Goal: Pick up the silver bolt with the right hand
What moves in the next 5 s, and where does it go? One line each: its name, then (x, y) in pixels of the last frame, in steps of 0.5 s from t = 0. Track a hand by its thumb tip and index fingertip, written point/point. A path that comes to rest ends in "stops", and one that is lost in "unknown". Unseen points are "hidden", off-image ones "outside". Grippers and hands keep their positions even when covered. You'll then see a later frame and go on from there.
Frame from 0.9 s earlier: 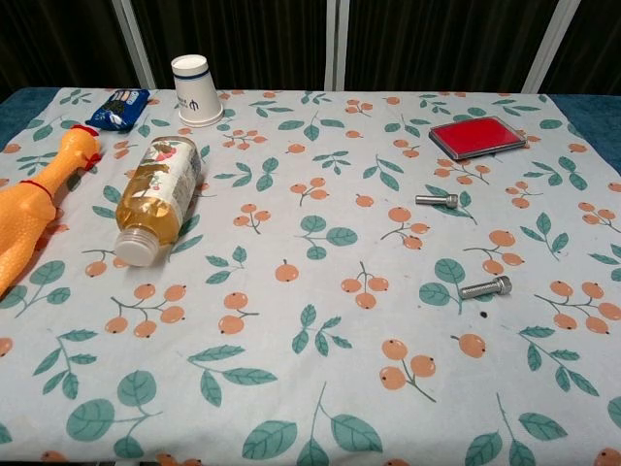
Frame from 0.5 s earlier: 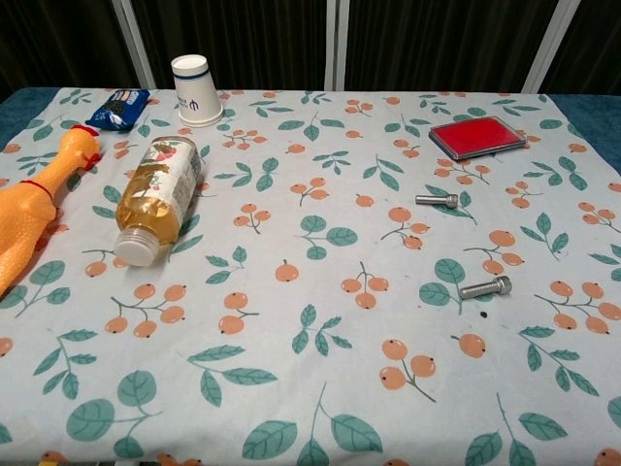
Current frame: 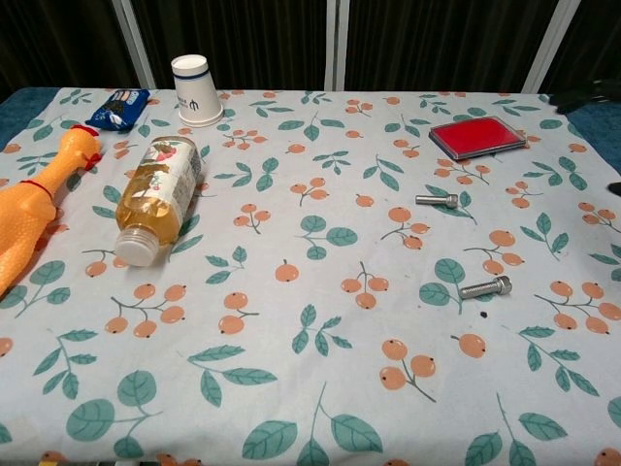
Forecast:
right robot hand: (608, 187)/(557, 111) (461, 196)/(432, 162) (429, 204)/(411, 185) (427, 211)/(416, 199) (425, 212)/(418, 206) (424, 206)/(415, 205) (436, 195)/(426, 194) (443, 190)/(430, 185) (442, 181)/(421, 166) (462, 237)/(420, 209) (481, 299)/(443, 278)

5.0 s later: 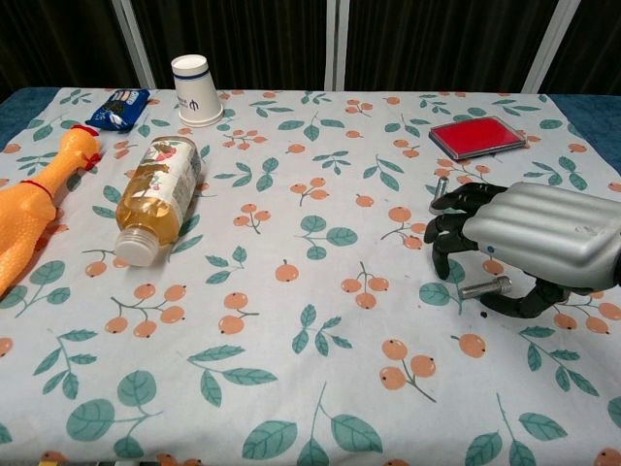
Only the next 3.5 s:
large silver bolt: (486, 288) (486, 288) (483, 285) (463, 277) (414, 285) (408, 282) (413, 282) (414, 282)
right robot hand: (481, 299)/(443, 278) (476, 303)/(454, 288) (473, 299)/(460, 290) (460, 284)/(447, 278) (425, 275)/(411, 266) (419, 275)/(406, 266) (420, 267)/(397, 259) (423, 271)/(398, 262)

